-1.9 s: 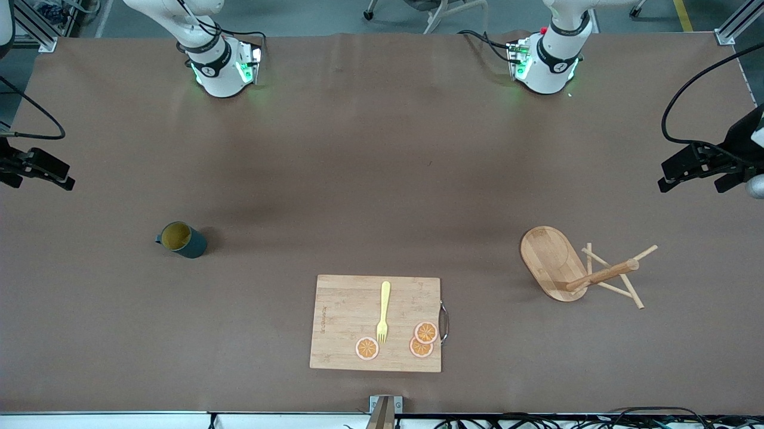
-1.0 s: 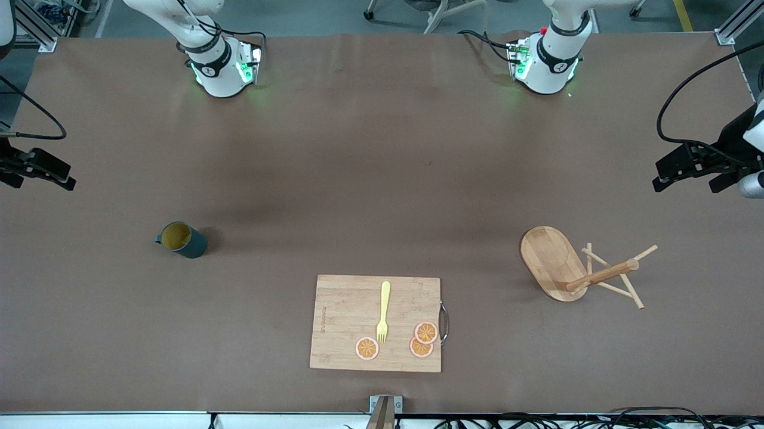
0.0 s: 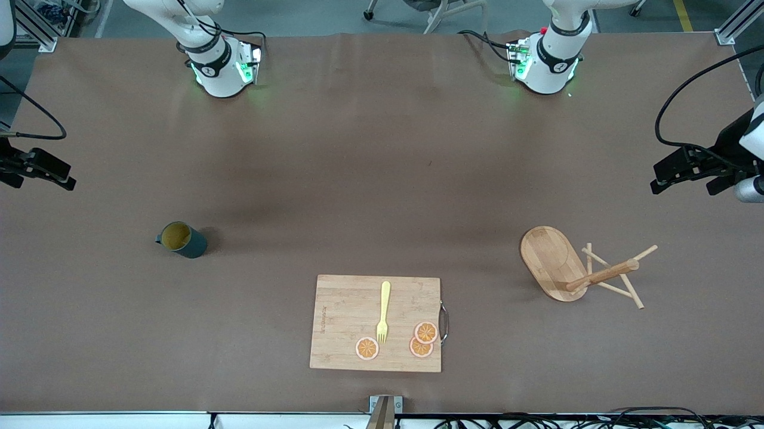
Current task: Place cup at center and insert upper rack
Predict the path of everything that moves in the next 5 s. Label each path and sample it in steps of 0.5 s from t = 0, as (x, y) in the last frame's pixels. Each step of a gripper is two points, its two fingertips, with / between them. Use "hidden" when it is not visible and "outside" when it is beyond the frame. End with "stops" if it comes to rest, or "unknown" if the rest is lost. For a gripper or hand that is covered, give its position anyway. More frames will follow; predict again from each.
robot's left gripper: (655, 190)/(707, 191) (654, 190)/(706, 191) (654, 190)/(706, 191) (651, 189)/(703, 191) (646, 189)/(698, 191) (645, 189)/(697, 191) (646, 189)/(697, 191) (645, 189)/(697, 191) stops
robot's right gripper: (23, 184)/(71, 186) (23, 184)/(71, 186) (23, 184)/(71, 186) (23, 184)/(71, 186) (23, 184)/(72, 186) (23, 184)/(72, 186) (24, 184)/(72, 186) (25, 184)/(73, 186) (30, 188)/(74, 190) (66, 205)/(105, 209) (118, 223)/(154, 223)

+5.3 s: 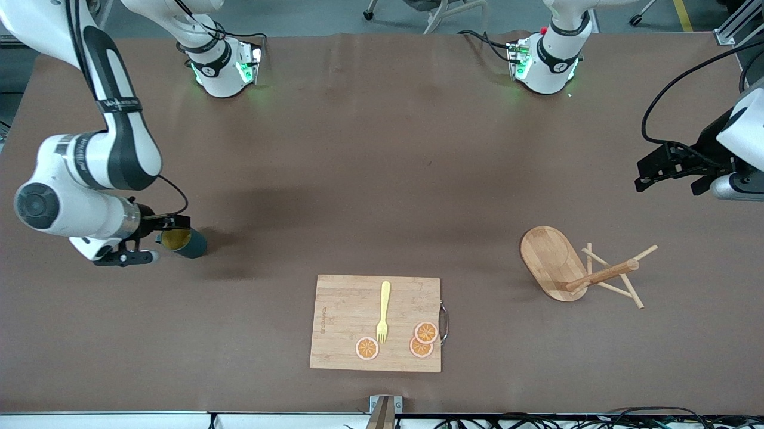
dark teal cup: (183, 240) (183, 240) (183, 240) (183, 240) (183, 240) (182, 241) (210, 240) hidden hidden (398, 212) (406, 206)
robot's right gripper: (153, 227)/(187, 225) (175, 229)/(208, 228) (180, 230)/(209, 230) (186, 232)/(204, 233) (193, 234)/(197, 234) (192, 235)/(194, 235) (210, 238)/(211, 237) (302, 214)/(303, 214) (367, 216)/(369, 216) (405, 202)/(407, 202) (418, 197)/(420, 197)

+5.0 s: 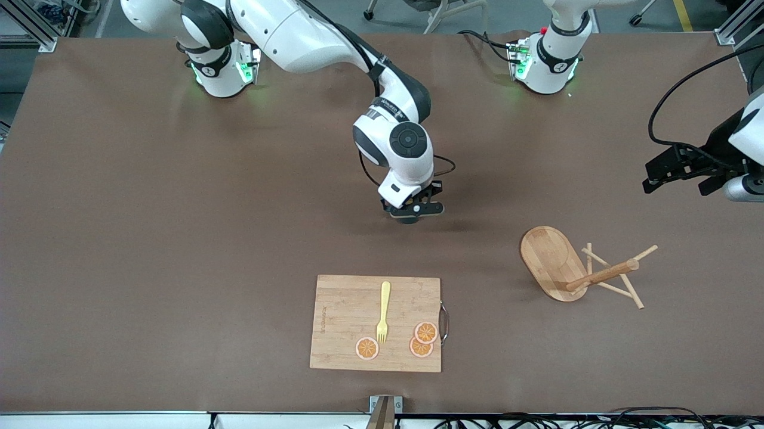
robot's left gripper: (647, 189)/(699, 191) (639, 188)/(690, 190) (590, 181)/(639, 180) (526, 164)/(573, 160) (436, 146)/(480, 136) (378, 150)/(417, 137) (352, 152)/(387, 138) (351, 156)/(382, 145) (362, 161)/(391, 154) (361, 169)/(391, 166) (362, 178)/(392, 176)
robot's right gripper: (418, 197)/(420, 197) (411, 201)/(429, 201) (371, 181)/(410, 184) (203, 196)/(249, 209) (67, 224)/(115, 231) (9, 211)/(58, 221) outside/(46, 195) outside/(48, 189) (8, 170)/(59, 175) (14, 172)/(64, 176) (16, 172)/(66, 176)

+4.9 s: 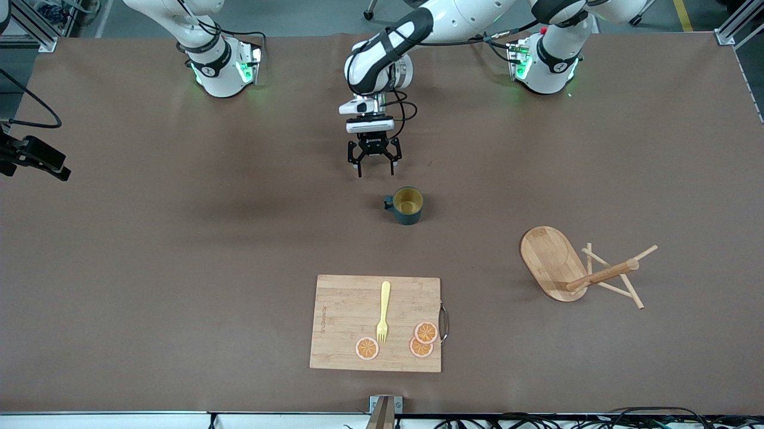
dark teal cup: (406, 206) (406, 206) (406, 206) (406, 206) (406, 206) (406, 206) (406, 206) (403, 208) (393, 211) (385, 206) (380, 196)
robot's left gripper: (361, 176)/(391, 174) (366, 187)/(395, 186) (362, 191)/(392, 191) (360, 194)/(390, 194) (359, 199)/(389, 199) (358, 204)/(388, 204) (356, 207)/(386, 207) (360, 212)/(387, 212) (369, 217)/(374, 217) (366, 215)/(367, 215) (350, 205)/(352, 204)

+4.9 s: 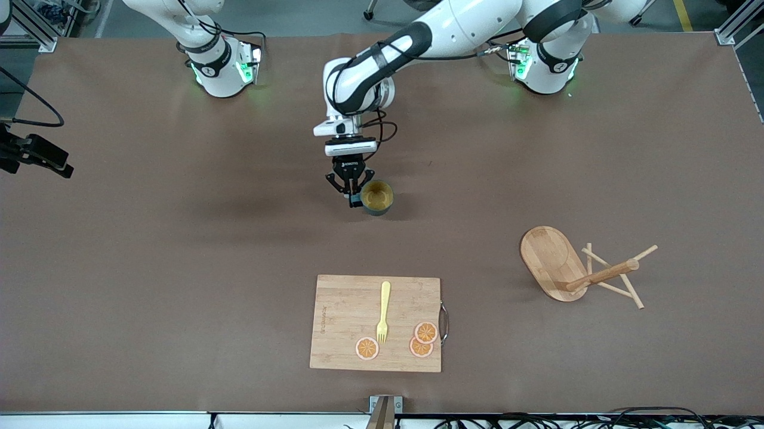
dark teal cup: (376, 198) (390, 190) (406, 184) (443, 196) (491, 207) (524, 211) (541, 219) (549, 231) (558, 236) (568, 239) (577, 242)
robot's left gripper: (353, 207)/(355, 207) (349, 200)/(351, 200) (371, 198)/(373, 197) (423, 219)/(423, 217) (475, 237)/(475, 235) (514, 240)/(515, 237) (531, 245)/(531, 243) (536, 261)/(536, 258) (549, 264)/(549, 262) (559, 266)/(559, 264) (570, 269)/(570, 267)

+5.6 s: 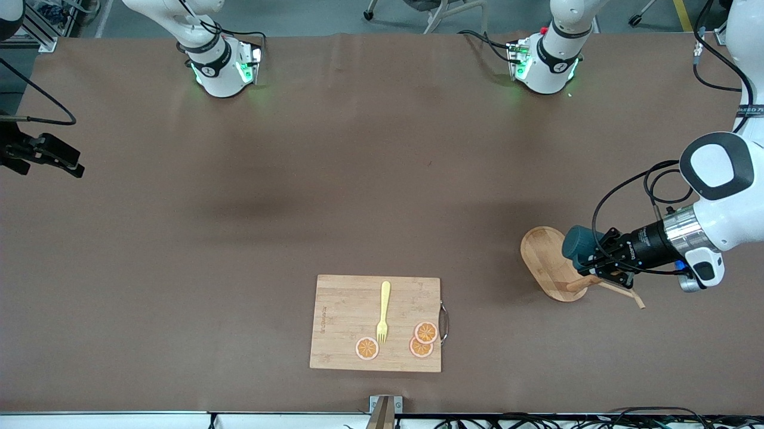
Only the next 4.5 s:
robot's left gripper: (581, 273)/(581, 270) (594, 290)/(591, 264) (601, 297)/(600, 263) (608, 297)/(613, 265) (603, 250)/(635, 234) (637, 207)/(678, 203) (646, 185)/(690, 184) (650, 179)/(697, 178) (646, 181)/(695, 181) (643, 178)/(691, 178)

